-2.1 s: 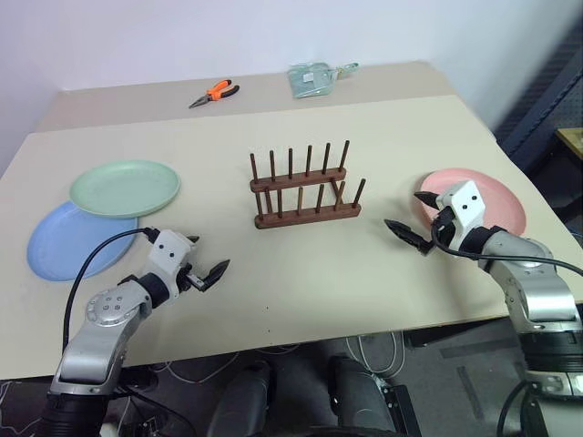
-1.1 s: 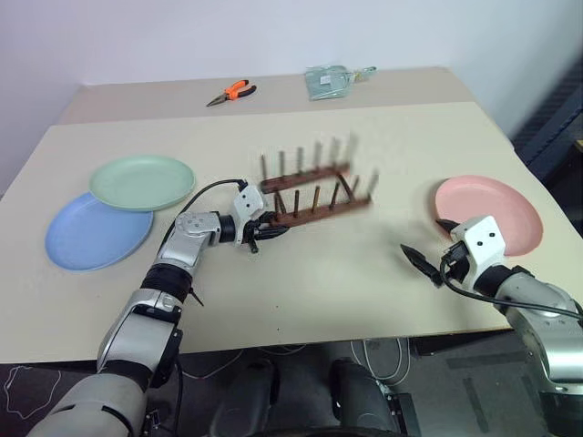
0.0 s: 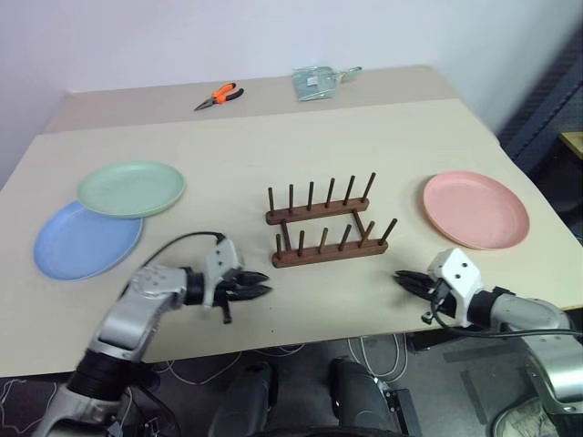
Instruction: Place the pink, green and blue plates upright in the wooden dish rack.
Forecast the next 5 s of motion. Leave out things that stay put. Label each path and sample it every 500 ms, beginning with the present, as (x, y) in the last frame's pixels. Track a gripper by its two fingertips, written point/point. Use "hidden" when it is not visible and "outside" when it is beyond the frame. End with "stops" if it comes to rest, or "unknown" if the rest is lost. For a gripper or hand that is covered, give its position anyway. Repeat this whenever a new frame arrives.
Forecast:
wooden dish rack: (329, 225) (326, 208) (320, 191) (324, 191) (327, 189) (327, 188) (325, 188) (323, 188) (326, 188) (321, 188) (317, 188)
pink plate: (475, 209) (475, 211) (471, 210) (469, 181) (426, 78) (374, 117) (374, 136) (374, 154) (378, 156) (373, 156) (367, 156)
green plate: (131, 189) (132, 190) (128, 193) (130, 190) (131, 187) (130, 186) (129, 186) (128, 187) (140, 181) (197, 156) (274, 126)
blue plate: (88, 238) (89, 239) (85, 243) (87, 240) (87, 237) (87, 236) (84, 237) (82, 237) (86, 233) (80, 235) (75, 237)
left gripper: (270, 278)/(272, 289) (281, 254)/(288, 264) (283, 231)/(291, 239) (300, 239)/(307, 247) (285, 237)/(292, 244) (282, 234)/(291, 241) (174, 210)/(198, 203) (65, 187)/(106, 164) (82, 204)/(101, 189) (159, 175)/(163, 167) (192, 134)/(203, 125)
right gripper: (393, 278)/(395, 271) (386, 255)/(399, 240) (399, 235)/(420, 214) (441, 206)/(449, 196) (416, 93)/(433, 90) (376, 117)/(388, 117) (351, 141)/(368, 115) (325, 165)/(348, 112) (302, 201)/(323, 149) (287, 204)/(300, 159) (273, 192)/(275, 160)

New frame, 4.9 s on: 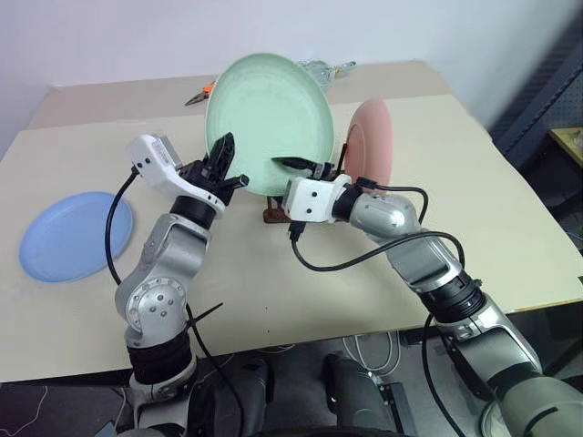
wooden dish rack: (318, 188) (315, 188) (312, 188) (313, 188) (313, 188) (321, 188) (314, 188) (309, 188) (311, 188) (315, 188) (306, 188)
pink plate: (368, 156) (364, 156) (363, 156) (363, 156) (363, 156) (372, 158) (364, 157) (357, 156) (359, 157) (363, 157) (354, 155)
green plate: (270, 125) (290, 130) (323, 105) (321, 157) (318, 157) (328, 157) (320, 157) (314, 157) (315, 157) (320, 158) (310, 157)
blue plate: (76, 237) (73, 239) (72, 239) (72, 240) (72, 240) (88, 229) (148, 178) (224, 110) (224, 110) (218, 66) (237, 92)
left gripper: (224, 138)/(230, 132) (64, 115)/(92, 95) (232, 203)/(257, 217) (234, 205)/(259, 219) (125, 188)/(170, 178) (31, 281)/(44, 265) (104, 211)/(108, 203) (159, 125)/(166, 118) (150, 125)/(163, 116) (50, 211)/(92, 203) (188, 230)/(212, 237)
right gripper: (271, 197)/(271, 158) (282, 176)/(291, 168) (314, 117)/(325, 120) (308, 142)/(320, 144) (284, 121)/(332, 63) (255, 185)/(281, 129) (241, 194)/(261, 137) (225, 197)/(231, 154) (225, 185)/(224, 178) (204, 142)/(208, 137) (238, 102)/(245, 98)

